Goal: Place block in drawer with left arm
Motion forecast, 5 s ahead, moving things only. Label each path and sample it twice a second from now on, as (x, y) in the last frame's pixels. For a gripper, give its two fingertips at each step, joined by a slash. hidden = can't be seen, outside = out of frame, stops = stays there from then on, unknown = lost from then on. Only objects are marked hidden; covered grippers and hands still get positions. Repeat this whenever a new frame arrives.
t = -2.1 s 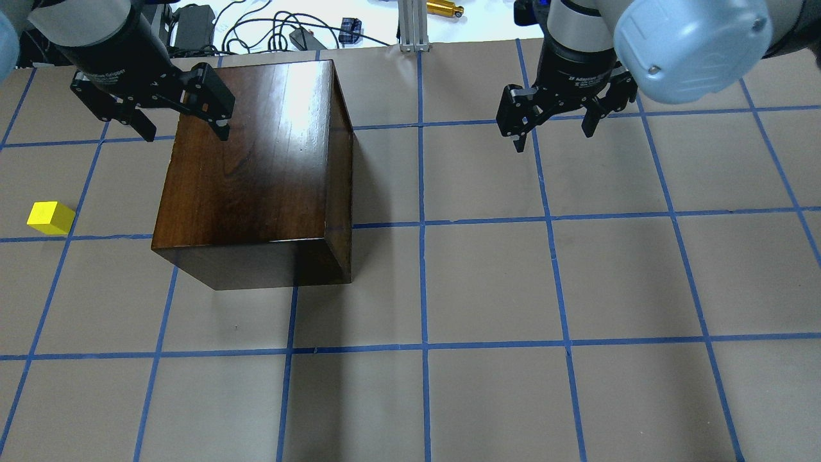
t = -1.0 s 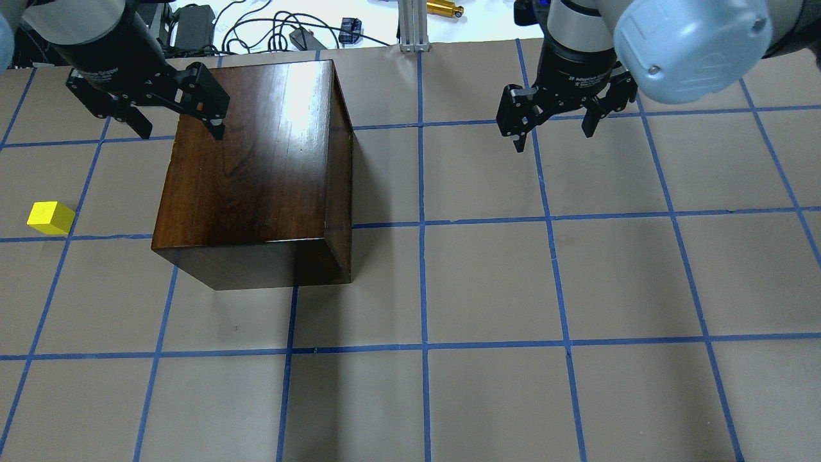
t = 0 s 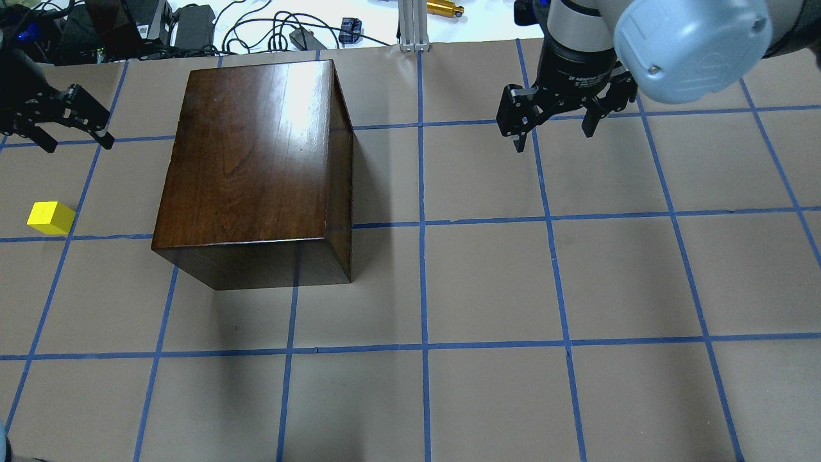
wooden drawer: hidden hidden hidden hidden hidden (228, 173) (207, 175) (185, 178) (170, 179) stops
robot's left gripper: (57, 148)/(111, 144) (82, 166)/(125, 157) (128, 180)/(163, 166) (143, 189)/(175, 174) (147, 192)/(179, 177) (141, 191)/(173, 177) (122, 196)/(153, 182) (97, 203)/(127, 189) (82, 206)/(112, 193) (60, 201)/(93, 189) (17, 192)/(57, 181)

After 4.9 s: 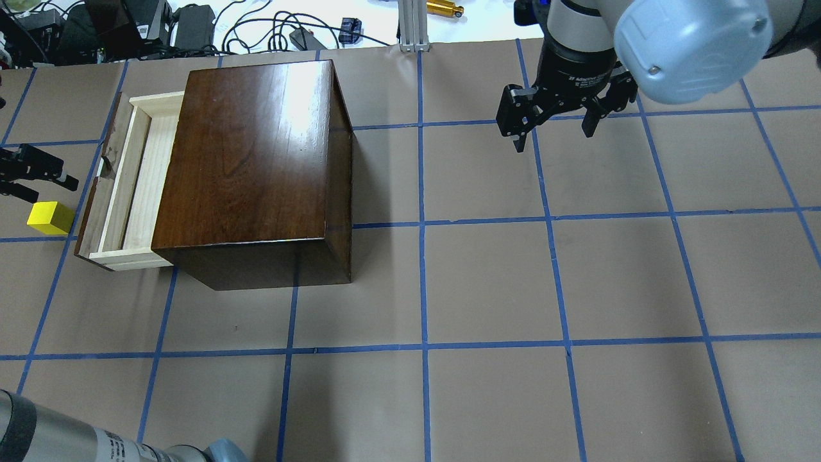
robot's left gripper: (24, 194)/(63, 183) outside/(34, 170) (18, 168)/(76, 160) (123, 142)/(186, 135) (170, 142)/(234, 139) (170, 143)/(235, 140) (167, 141)/(231, 138) (100, 141)/(161, 144) (20, 153)/(66, 170) outside/(14, 205) (10, 182)/(5, 223)

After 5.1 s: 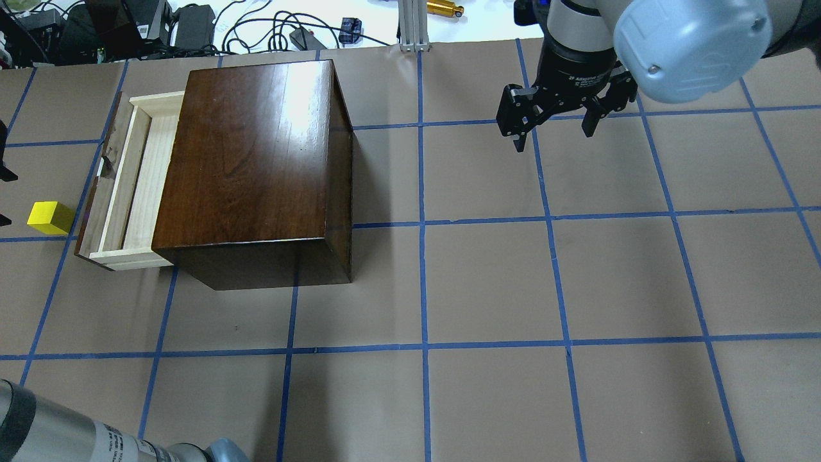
yellow block: (51, 218) (51, 218) (51, 218) (51, 218) (45, 201) (34, 174) (81, 175) (132, 179) (148, 186) stops
robot's left gripper: (13, 183)/(7, 224) (33, 196)/(21, 235) (51, 202)/(39, 240) (57, 206)/(47, 235) (41, 197)/(34, 220) (34, 167)/(28, 192) (98, 138)/(94, 163) (144, 164)/(139, 188) (146, 161)/(141, 198) (105, 135)/(105, 177) (104, 131)/(131, 164)

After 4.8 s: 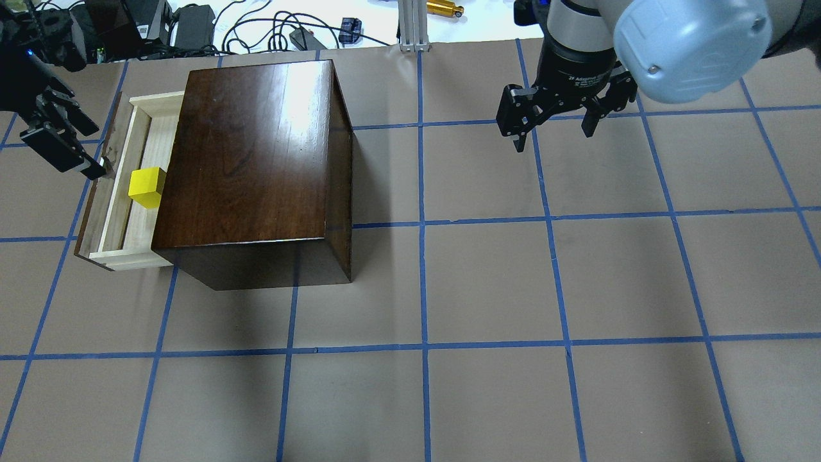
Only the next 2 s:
robot's left gripper: (95, 134)/(109, 171) (121, 129)/(165, 152) (176, 133)/(237, 138) (189, 134)/(253, 132) (189, 134)/(253, 132)

